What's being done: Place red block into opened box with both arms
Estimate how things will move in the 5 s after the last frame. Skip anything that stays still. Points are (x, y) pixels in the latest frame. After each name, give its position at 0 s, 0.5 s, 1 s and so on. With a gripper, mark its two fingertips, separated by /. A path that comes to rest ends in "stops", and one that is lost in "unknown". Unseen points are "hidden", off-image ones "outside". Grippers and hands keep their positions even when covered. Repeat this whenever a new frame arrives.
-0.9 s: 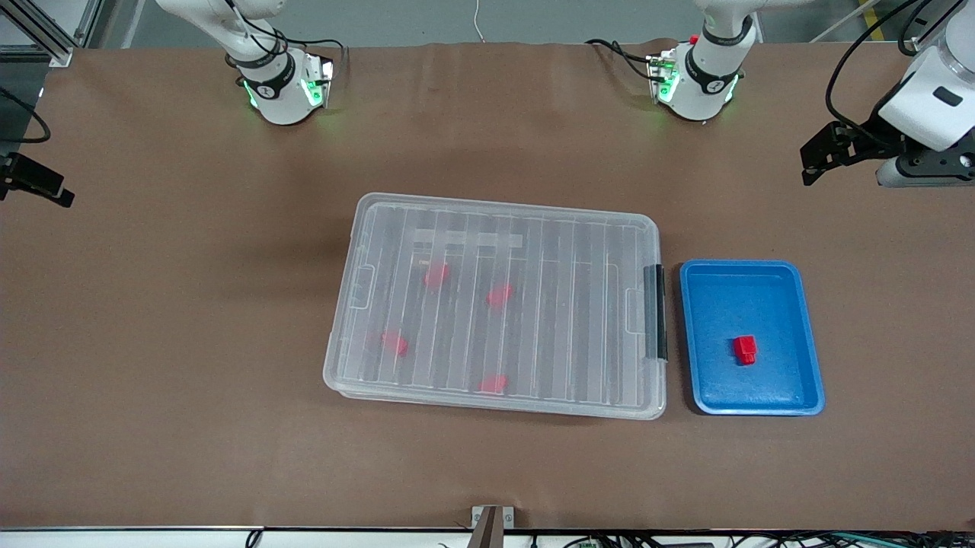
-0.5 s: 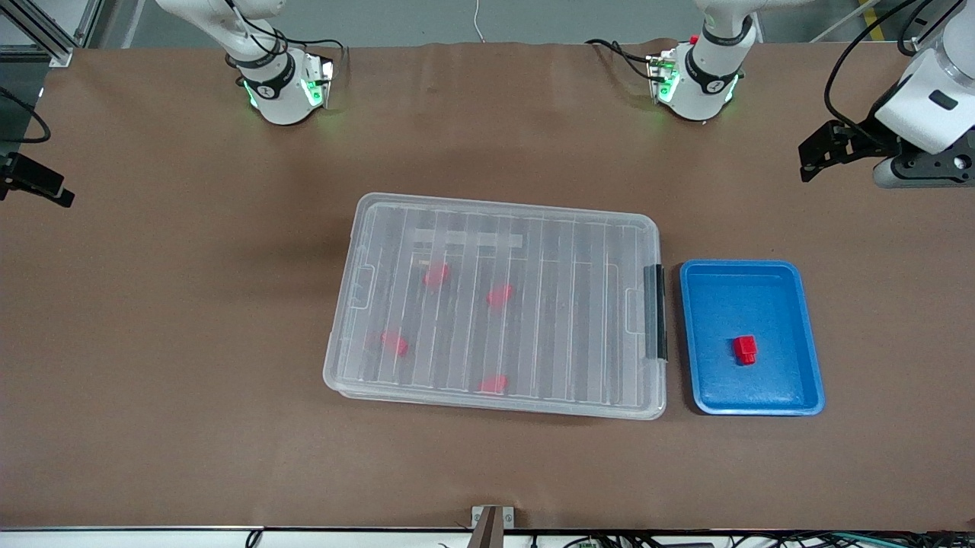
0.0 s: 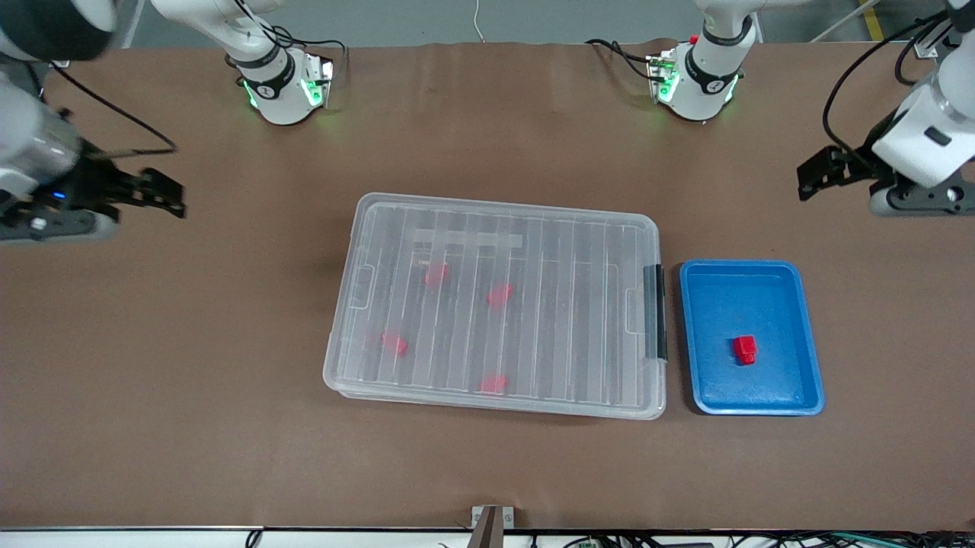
clear plastic lid: (500, 304) (500, 304) (495, 304) (489, 304) (470, 304) (426, 303) (390, 301) (375, 300) stops
red block: (745, 350) (745, 350) (745, 350) (745, 350) (748, 352) (749, 344) (700, 321) (652, 309) hidden hidden hidden
robot's left gripper: (803, 196)/(868, 196) (758, 291)/(811, 291) (740, 341)/(782, 340) (727, 346)/(760, 344) (734, 353)/(749, 351) (748, 345)/(764, 344) (687, 316)/(705, 314) (597, 291)/(614, 288) (571, 301)/(587, 299) stops
robot's right gripper: (121, 218)/(182, 213) (277, 262)/(329, 258) (313, 283)/(360, 278) (309, 286)/(355, 280) (279, 292)/(326, 286) (230, 295)/(277, 287) (198, 298)/(245, 290) (177, 302)/(225, 292) (97, 297)/(158, 290) outside/(37, 246) outside/(22, 217)

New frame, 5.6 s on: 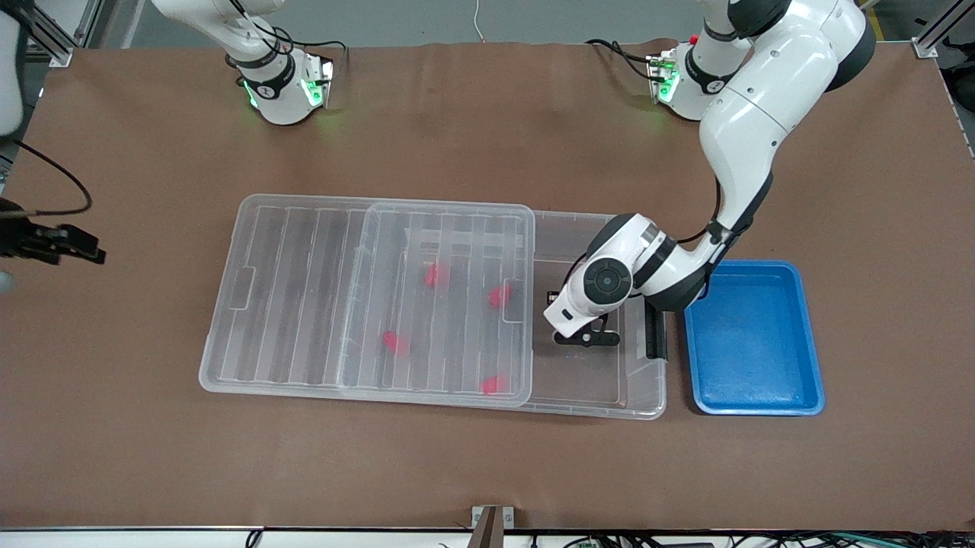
clear plastic lid: (375, 300) (375, 300) (375, 300) (398, 301) (449, 303) (479, 303) (495, 304) stops
robot's left gripper: (565, 302)/(580, 303) (557, 305)/(592, 306) (564, 296)/(610, 297) (635, 292)/(692, 286) (711, 277)/(772, 264) (762, 241)/(827, 230) (832, 192)/(901, 191) (814, 161)/(881, 165) stops
robot's right gripper: (58, 258)/(102, 257) (181, 296)/(183, 296) (215, 298)/(215, 298) (243, 297)/(244, 297) (289, 291)/(289, 291) (323, 285)/(323, 285) (336, 283)/(337, 283) (270, 294)/(294, 291) (93, 220)/(152, 231) (0, 177)/(62, 192) (17, 195)/(78, 207)

